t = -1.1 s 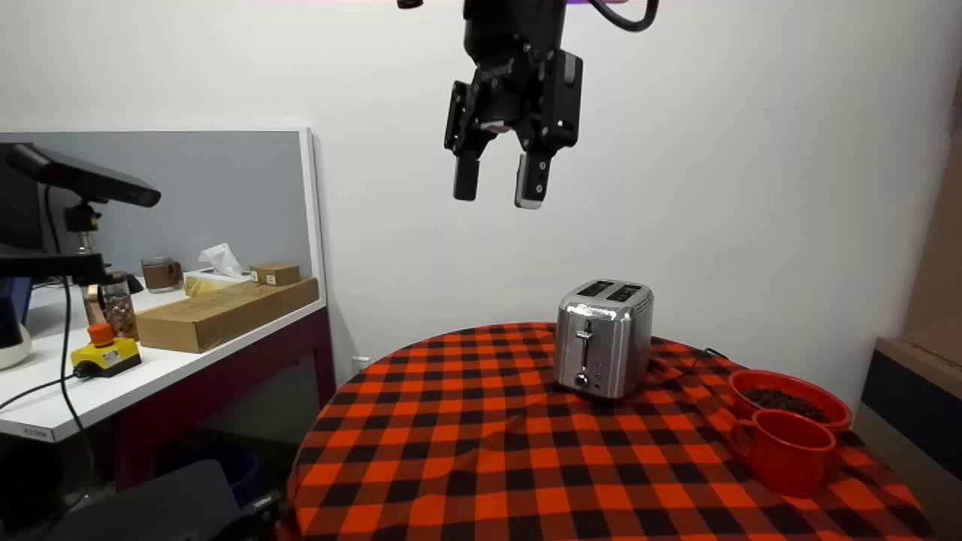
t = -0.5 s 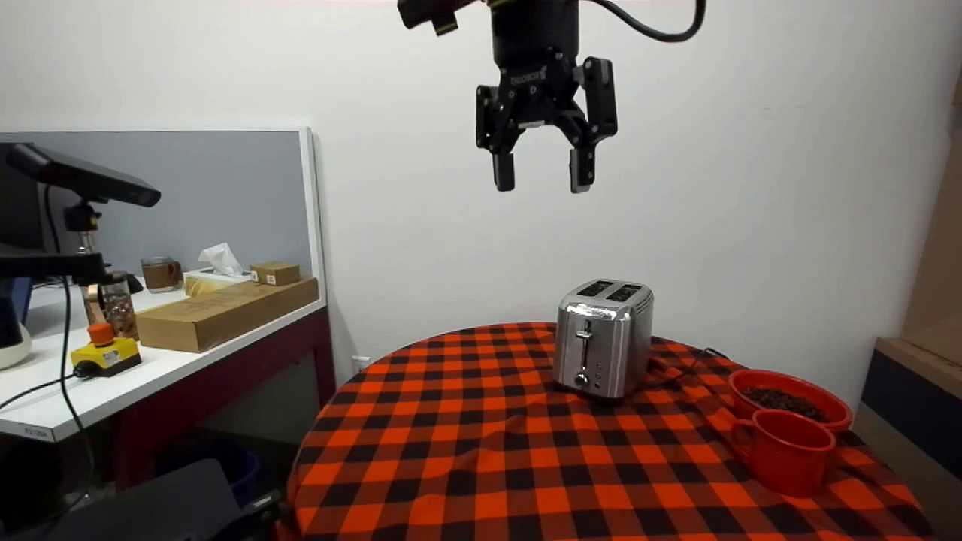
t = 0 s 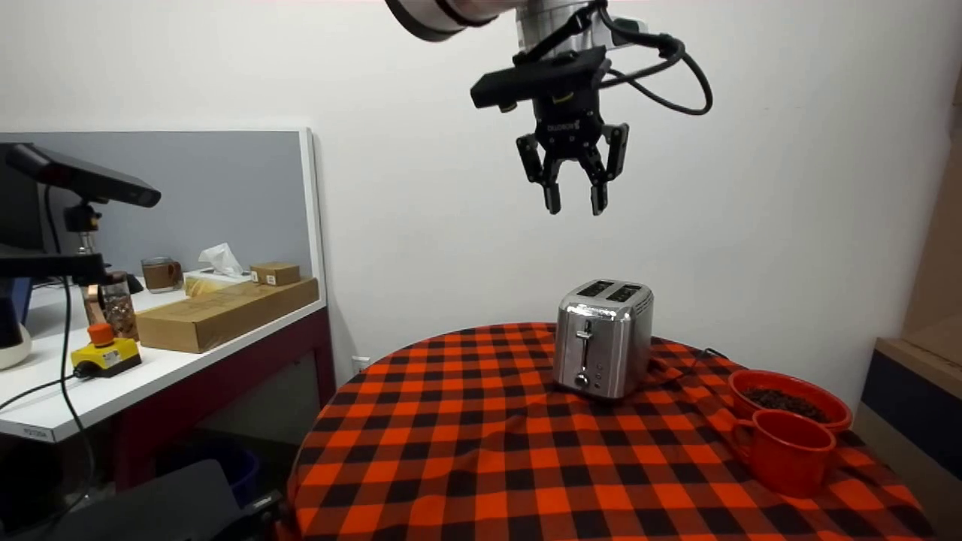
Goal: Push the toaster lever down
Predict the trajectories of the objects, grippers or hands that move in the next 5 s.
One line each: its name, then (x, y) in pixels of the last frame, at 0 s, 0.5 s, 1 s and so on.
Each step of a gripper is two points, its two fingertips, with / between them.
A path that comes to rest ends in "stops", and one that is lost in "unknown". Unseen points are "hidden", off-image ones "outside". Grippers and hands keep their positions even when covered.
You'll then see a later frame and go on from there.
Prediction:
toaster lever: (583, 334) (583, 334) (583, 334) (583, 334) (583, 334) (583, 336) (582, 345) (581, 359) stops
gripper: (601, 214)/(561, 214) (596, 249)/(593, 249) (591, 280)/(591, 280) (587, 309)/(586, 309) (587, 323)/(586, 323) (585, 332)/(585, 332) (590, 342)/(590, 342) (587, 358)/(586, 358) (583, 364)/(583, 364) (574, 366)/(562, 363) (588, 331)/(548, 320)

